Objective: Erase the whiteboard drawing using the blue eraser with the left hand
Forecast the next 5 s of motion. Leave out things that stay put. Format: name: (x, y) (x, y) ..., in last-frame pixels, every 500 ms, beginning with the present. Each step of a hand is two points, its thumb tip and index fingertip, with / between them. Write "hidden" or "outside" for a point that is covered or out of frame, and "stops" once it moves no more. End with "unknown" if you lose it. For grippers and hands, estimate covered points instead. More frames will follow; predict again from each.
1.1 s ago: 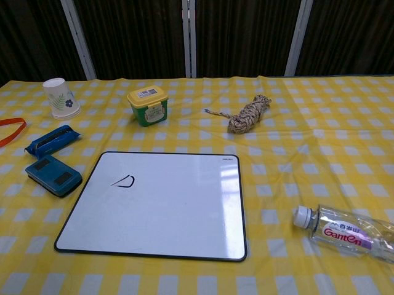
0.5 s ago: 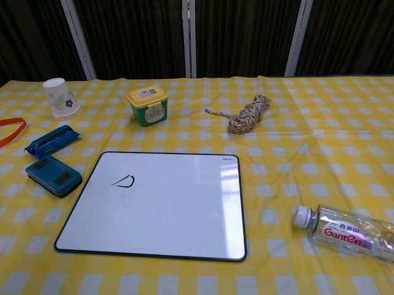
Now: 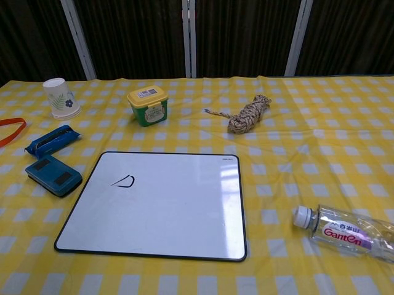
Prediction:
blue whiteboard eraser: (54, 176) (54, 176) (54, 176) (54, 176) (59, 166) (83, 151) (119, 162) (146, 183) (136, 175) (130, 170) (157, 180)
left robot hand: outside (0, 169)/(33, 132) (25, 184)/(65, 150) (45, 189)/(79, 163) (58, 180)/(80, 158) (84, 166)/(101, 140) (119, 178)/(135, 151) (147, 199)/(163, 172) (139, 190)/(152, 164) (133, 185)/(147, 160) (160, 196)/(174, 170)

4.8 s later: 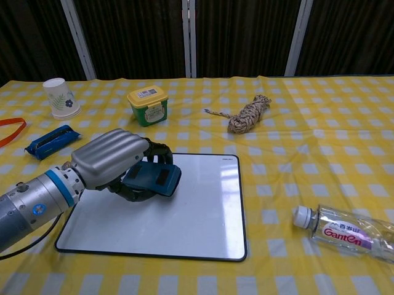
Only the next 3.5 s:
blue whiteboard eraser: (152, 178) (166, 183) (135, 170) (161, 186) (154, 187) (107, 174) (69, 149) (36, 166)
left robot hand: (155, 194)/(169, 168) (168, 199)/(183, 173) (139, 184)/(152, 160) (164, 201)/(178, 175) (157, 202)/(172, 176) (110, 189)/(125, 164) (73, 165)/(85, 138) (37, 181)/(57, 154)

